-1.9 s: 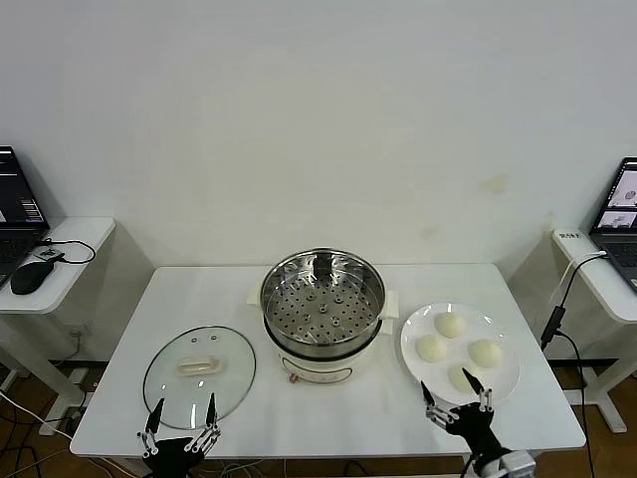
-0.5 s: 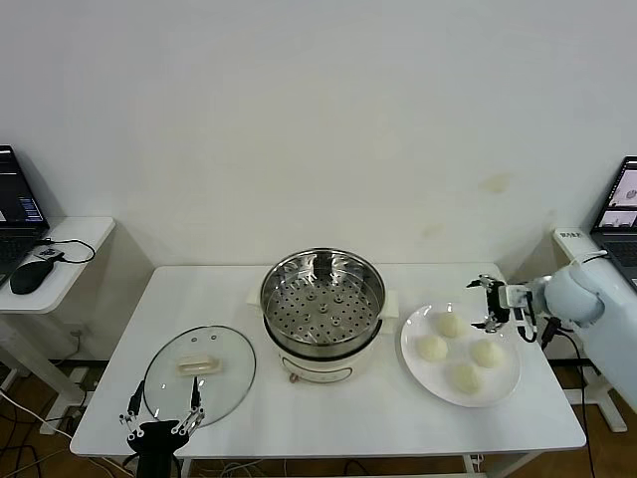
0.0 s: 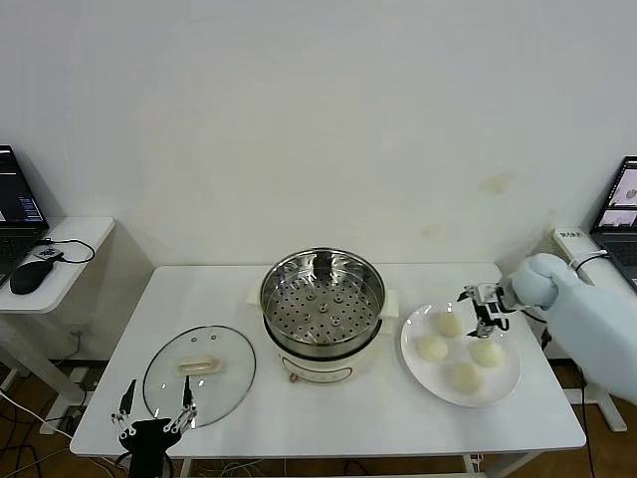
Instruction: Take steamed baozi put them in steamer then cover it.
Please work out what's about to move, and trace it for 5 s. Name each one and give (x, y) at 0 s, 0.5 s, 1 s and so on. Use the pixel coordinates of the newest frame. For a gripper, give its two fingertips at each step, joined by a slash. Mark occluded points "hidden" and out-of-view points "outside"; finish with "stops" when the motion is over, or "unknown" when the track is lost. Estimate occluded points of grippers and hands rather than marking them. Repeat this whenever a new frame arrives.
white baozi: (450, 325) (450, 325) (450, 325) (449, 323) (454, 311) (435, 269) (376, 235) (331, 263) (322, 273) (320, 278) (319, 277)
robot's left gripper: (132, 381)/(184, 377) (127, 381)/(179, 376) (126, 382)/(178, 376) (124, 382)/(177, 377) (129, 379)/(181, 374) (131, 375)/(184, 370) (124, 374)/(176, 369) (118, 375)/(172, 369) (119, 374)/(172, 368) stops
robot's right gripper: (458, 305)/(466, 337) (450, 309)/(457, 340) (449, 312)/(456, 339) (449, 315)/(454, 337) (453, 301)/(459, 325) (432, 251)/(438, 278) (363, 226)/(372, 253) (322, 256)/(340, 277) (313, 267)/(335, 283) (310, 269)/(336, 285) (312, 258)/(339, 280)

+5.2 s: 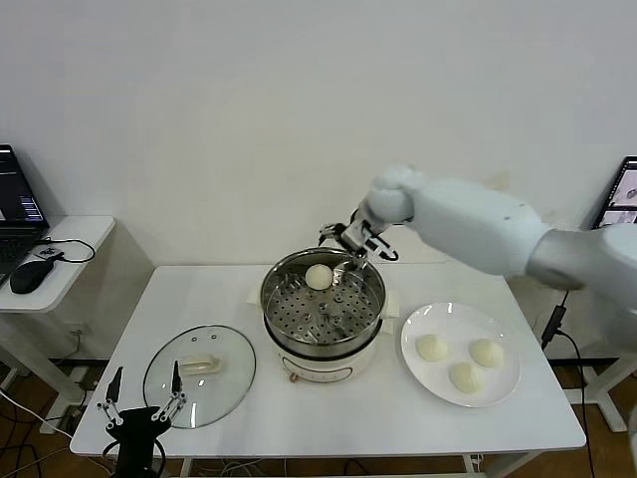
white baozi: (432, 348) (432, 348) (432, 348) (432, 348) (432, 348) (431, 346) (434, 335) (428, 294) (382, 260) (311, 272) (292, 294)
robot's left gripper: (119, 367)/(173, 362) (121, 363)/(175, 358) (120, 363)/(174, 359) (117, 367)/(170, 363) (113, 369)/(166, 365) (113, 370)/(166, 365) (111, 368)/(164, 363) (117, 362)/(170, 358) (112, 359)/(165, 354) (107, 359)/(160, 353) (107, 359)/(159, 353)
robot's right gripper: (328, 242)/(352, 270) (401, 249)/(414, 286) (443, 295)/(454, 333) (450, 323)/(460, 359) (433, 330)/(441, 364) (428, 335)/(434, 362) (431, 332)/(436, 355) (433, 278)/(437, 304) (369, 239)/(371, 267) (307, 265)/(309, 292) (290, 285)/(291, 311)

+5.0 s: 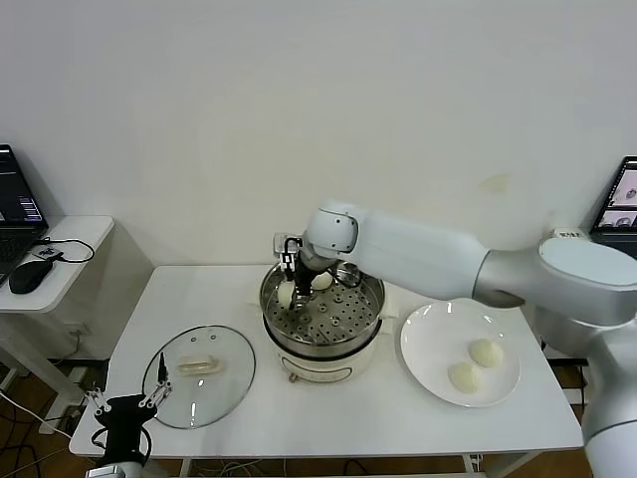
white baozi: (465, 377) (465, 377) (465, 377) (465, 377) (465, 377) (465, 377) (465, 377) (465, 377) (465, 374) (464, 344) (435, 287)
robot's left gripper: (107, 359)/(159, 353) (106, 358)/(159, 352) (108, 357)/(161, 352) (112, 360)/(165, 355) (114, 365)/(167, 360) (112, 369)/(165, 364) (110, 371)/(163, 366) (111, 371)/(164, 366) (110, 370)/(163, 365) (109, 365)/(163, 360) (109, 360)/(164, 355)
robot's right gripper: (290, 285)/(291, 311) (291, 280)/(292, 314) (337, 254)/(345, 289) (426, 277)/(440, 315) (465, 326)/(480, 364) (471, 353)/(485, 390) (465, 357)/(478, 393) (465, 366)/(475, 397) (463, 365)/(472, 392) (464, 337)/(472, 364) (435, 263)/(441, 291)

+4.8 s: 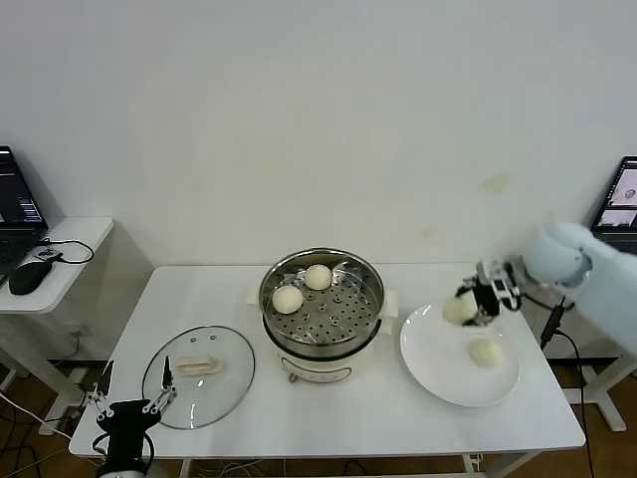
white baozi: (460, 310) (398, 252) (342, 283) (325, 305) (319, 323) (317, 329) stops
robot's left gripper: (110, 362)/(164, 357) (106, 360)/(161, 355) (103, 360)/(158, 354) (98, 363)/(154, 356) (97, 365)/(153, 358) (94, 362)/(150, 355) (95, 360)/(150, 354) (103, 360)/(157, 356) (103, 364)/(157, 360) stops
robot's right gripper: (454, 295)/(460, 323) (391, 242)/(398, 270) (331, 274)/(345, 299) (308, 305)/(330, 324) (308, 319)/(334, 335) (309, 302)/(342, 323) (358, 257)/(380, 290) (445, 277)/(456, 313) (484, 316)/(491, 351) (493, 334)/(500, 369) (483, 335)/(488, 369)

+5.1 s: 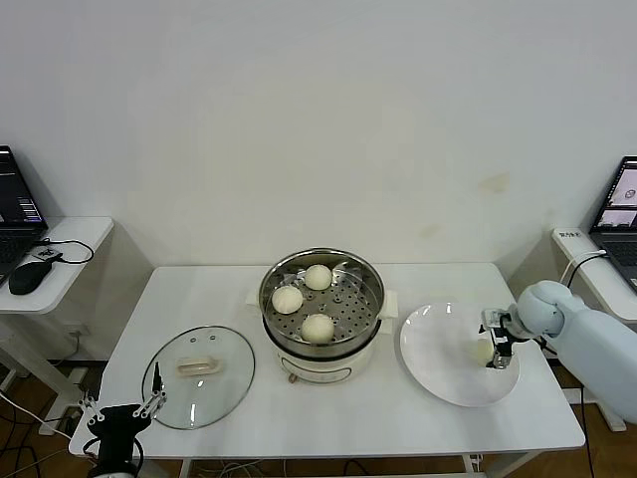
white baozi: (486, 353) (486, 349) (482, 327) (441, 283) (393, 272) (355, 289) (349, 297) stops
robot's left gripper: (100, 368)/(154, 363) (101, 370)/(154, 365) (100, 366)/(154, 361) (105, 358)/(159, 354) (99, 356)/(154, 351) (94, 357)/(149, 352) (94, 358)/(149, 352) (98, 357)/(152, 352) (100, 357)/(154, 351) (120, 360)/(172, 359) (148, 361)/(185, 380)
robot's right gripper: (482, 336)/(487, 367) (483, 340)/(488, 365) (487, 327)/(491, 351) (442, 266)/(445, 292) (367, 254)/(370, 281) (344, 281)/(348, 306) (349, 288)/(354, 312) (351, 269)/(355, 303) (353, 248)/(343, 284) (400, 251)/(370, 277) (497, 301)/(456, 310)

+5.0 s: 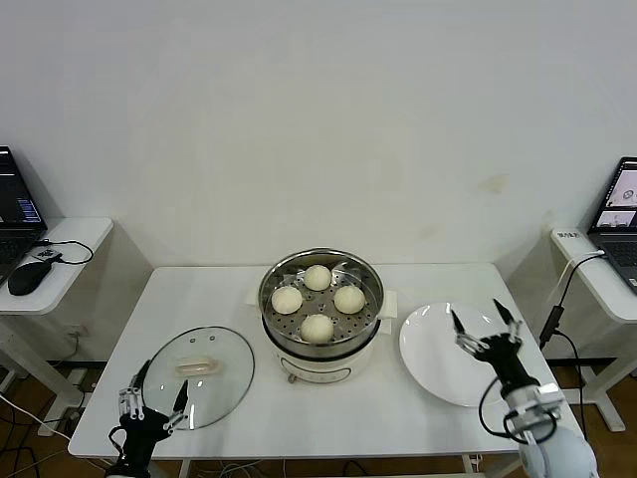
glass lid with cream handle: (199, 376) (199, 376) (199, 376) (199, 376) (199, 376) (195, 376) (185, 364) (176, 337) (183, 310) (248, 292) (288, 290)
robot's left gripper: (148, 361)/(185, 380) (178, 361)/(193, 386) (186, 352)/(195, 377) (186, 335)/(195, 360) (187, 330)/(195, 352) (190, 340)/(193, 347) (175, 335)/(176, 337) (139, 309)/(140, 312) (174, 269)/(176, 272) (247, 249)/(248, 252) (294, 246)/(294, 249)
robot's right gripper: (497, 301)/(456, 310) (542, 343)/(497, 342) (554, 361)/(508, 359) (558, 370)/(510, 367) (554, 372)/(507, 369) (551, 373)/(504, 370) (544, 371)/(498, 369) (528, 369)/(483, 369) (509, 372)/(465, 374) (494, 375)/(451, 380) (480, 378)/(439, 384)

